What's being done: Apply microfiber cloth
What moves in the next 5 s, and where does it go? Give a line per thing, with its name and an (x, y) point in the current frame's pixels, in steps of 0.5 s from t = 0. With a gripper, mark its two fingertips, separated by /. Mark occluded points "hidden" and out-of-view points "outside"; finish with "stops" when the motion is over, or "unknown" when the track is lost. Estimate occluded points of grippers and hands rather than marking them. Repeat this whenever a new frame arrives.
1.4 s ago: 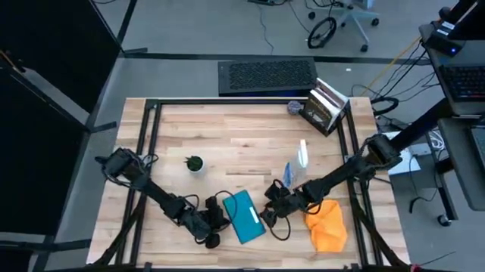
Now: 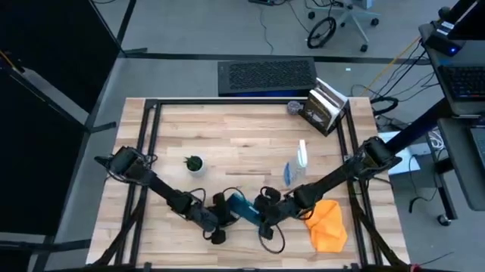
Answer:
tablet with teal back: (246, 210) (247, 192) (246, 177) stops
clear spray bottle: (296, 168) (296, 168) (296, 168) (296, 168) (297, 168) (301, 167) (306, 165) (310, 164) (313, 163) (318, 161) (321, 159)
left gripper: (239, 220)/(238, 217) (225, 217)/(225, 215) (224, 209)/(223, 207) (224, 209)/(224, 206) (226, 209)/(225, 207) (228, 200)/(227, 198) (230, 189)/(229, 187) (231, 183)/(230, 181) stops
right gripper: (252, 215)/(254, 211) (253, 195)/(253, 191) (249, 183)/(249, 180) (250, 188)/(250, 183) (258, 206)/(257, 198) (272, 203)/(272, 195) (288, 193)/(287, 189) (302, 187)/(301, 185) (313, 187)/(312, 185) stops

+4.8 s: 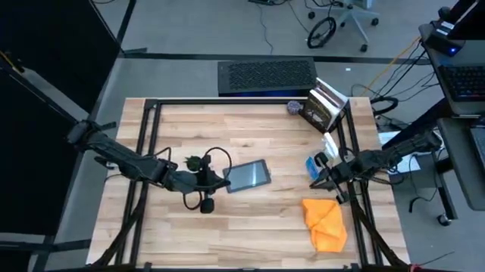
clear spray bottle: (321, 160) (323, 157) (325, 153) (326, 152) stops
left gripper: (231, 184)/(230, 181) (225, 183)/(225, 181) (220, 182)/(219, 181) (213, 175)/(212, 173) (206, 168)/(206, 166) (199, 161)/(199, 159) stops
right gripper: (311, 188)/(309, 186) (310, 184)/(308, 181) (308, 179)/(308, 177) (307, 176)/(307, 174) (306, 173)/(306, 170) stops

